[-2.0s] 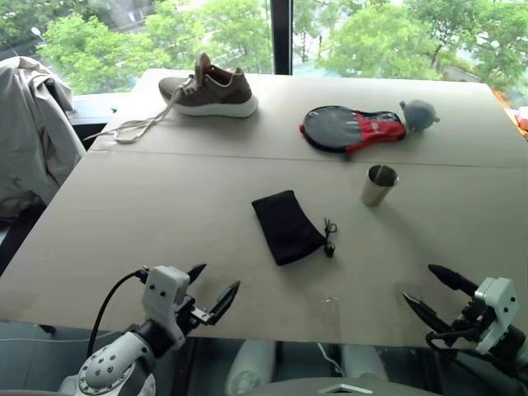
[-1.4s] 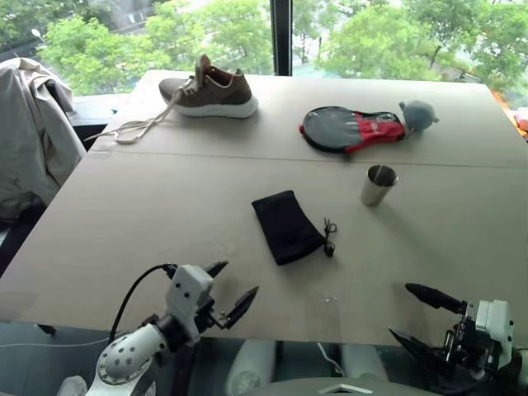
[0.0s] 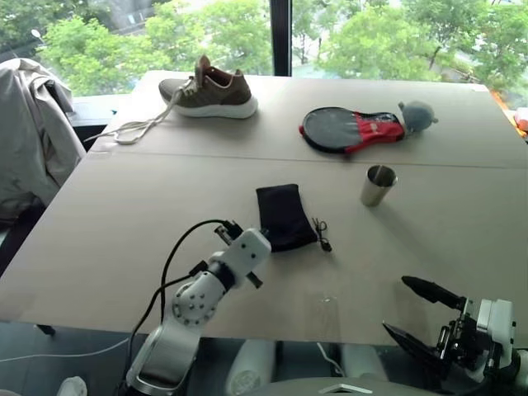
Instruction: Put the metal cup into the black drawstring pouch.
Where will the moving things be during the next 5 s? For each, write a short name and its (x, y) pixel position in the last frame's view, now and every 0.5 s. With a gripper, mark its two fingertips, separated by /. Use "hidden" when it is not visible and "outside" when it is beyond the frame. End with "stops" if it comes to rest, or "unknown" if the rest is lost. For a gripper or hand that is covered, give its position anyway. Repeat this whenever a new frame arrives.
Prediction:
black drawstring pouch: (285, 219) (285, 216) (285, 213) (293, 206) (305, 196) (317, 185) (308, 178) (316, 173) (329, 167) (329, 170) (330, 174)
metal cup: (379, 185) (379, 185) (379, 185) (379, 185) (379, 185) (379, 185) (382, 194) (365, 180) (340, 164) (342, 168) hidden
left gripper: (268, 230)/(273, 238) (270, 227)/(278, 238) (269, 223)/(282, 239) (274, 217)/(285, 230) (286, 204)/(293, 212) (298, 191)/(301, 195) (290, 181)/(294, 184) (301, 171)/(304, 174) (318, 160)/(321, 164) (327, 163)/(330, 167) (341, 166)/(345, 171)
right gripper: (402, 278)/(382, 323) (404, 279)/(383, 322) (406, 280)/(384, 323) (405, 247)/(382, 289) (401, 198)/(378, 239) (398, 148)/(374, 188) (389, 181)/(374, 202) (372, 180)/(357, 189) (351, 171)/(330, 175) (348, 171)/(335, 178) (335, 179)/(328, 186)

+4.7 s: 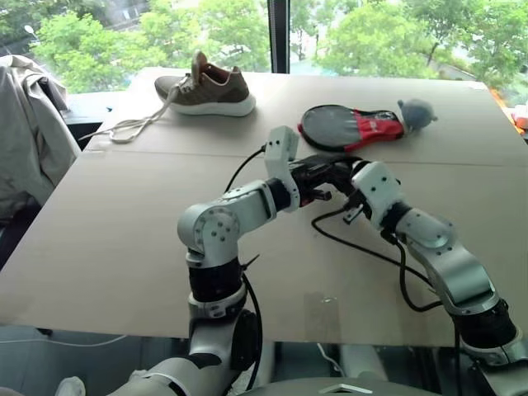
black drawstring pouch: (329, 172) (329, 173) (341, 182) (343, 190) (327, 200) (306, 208) (299, 210) (299, 210) (298, 207) (301, 191) (304, 174)
left gripper: (331, 164)/(334, 168) (347, 169)/(350, 173) (333, 175)/(337, 180) (324, 179)/(327, 183) (305, 198)/(307, 202) (282, 219)/(285, 223) (275, 226)/(279, 230) (275, 226)/(278, 230) (275, 226)/(285, 234) (269, 220)/(288, 233) (292, 158)/(314, 172)
right gripper: (346, 171)/(337, 179) (331, 183)/(324, 190) (345, 185)/(339, 193) (371, 182)/(359, 201) (388, 192)/(369, 211) (364, 201)/(345, 216) (341, 206)/(326, 219) (349, 210)/(342, 218) (359, 195)/(356, 199) (363, 145)/(360, 149) (352, 98)/(349, 103)

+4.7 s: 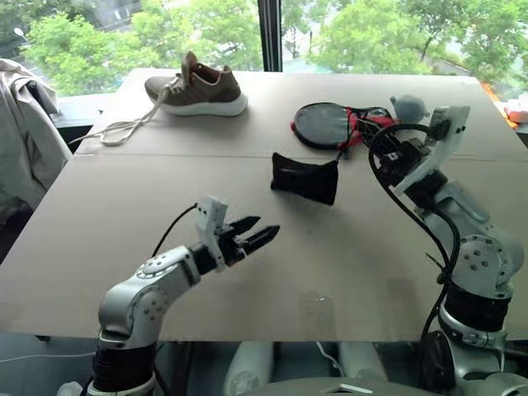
black drawstring pouch: (305, 179) (304, 171) (306, 167) (305, 170) (304, 177) (280, 185) (270, 206) (266, 217) (264, 216) (264, 215) (268, 206)
left gripper: (261, 217)/(280, 226) (312, 118)/(337, 137) (336, 100)/(347, 108) (334, 122)/(341, 126) (328, 152)/(333, 157) (301, 170)/(306, 177) (292, 214)/(295, 220) (287, 241)/(291, 248) (288, 235)/(292, 241) (291, 233)/(295, 239) (295, 212)/(300, 218)
right gripper: (360, 121)/(356, 125) (347, 82)/(344, 88) (339, 72)/(336, 78) outside outside (373, 156)/(353, 170) (341, 164)/(325, 167) (289, 196)/(285, 201) (290, 222)/(287, 227) (288, 222)/(286, 226) (306, 161)/(303, 166)

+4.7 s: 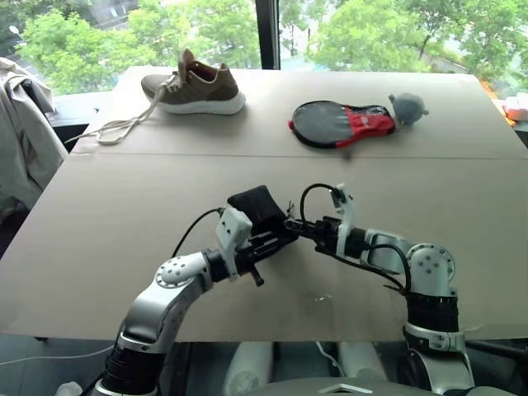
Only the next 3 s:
black drawstring pouch: (264, 215) (270, 200) (276, 185) (280, 182) hidden (274, 156) (277, 174)
left gripper: (291, 233)/(295, 238) (298, 199)/(303, 204) (305, 165)/(311, 170) (305, 163)/(318, 174) (273, 155)/(297, 170) (222, 153)/(248, 160) (218, 197)/(243, 207)
right gripper: (287, 219)/(285, 224) (319, 123)/(316, 128) (350, 26)/(347, 33) (361, 6)/(357, 12) outside (372, 60)/(369, 65) (394, 149)/(390, 153)

